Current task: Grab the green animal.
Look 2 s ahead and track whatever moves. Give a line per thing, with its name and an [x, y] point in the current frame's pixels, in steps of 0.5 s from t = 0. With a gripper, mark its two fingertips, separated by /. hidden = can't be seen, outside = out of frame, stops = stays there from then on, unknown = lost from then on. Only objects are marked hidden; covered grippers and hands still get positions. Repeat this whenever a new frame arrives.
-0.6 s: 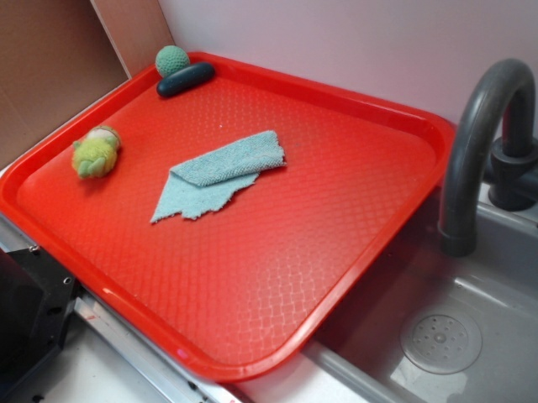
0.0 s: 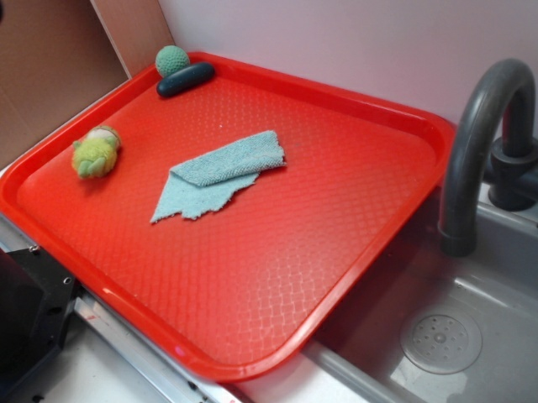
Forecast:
green plush animal: [97, 153] [97, 153] [97, 153] [107, 149] [117, 145]
black robot gripper: outside [8, 60]/[66, 37] [48, 91]/[103, 74] [71, 120]/[120, 108] [93, 149]/[137, 142]

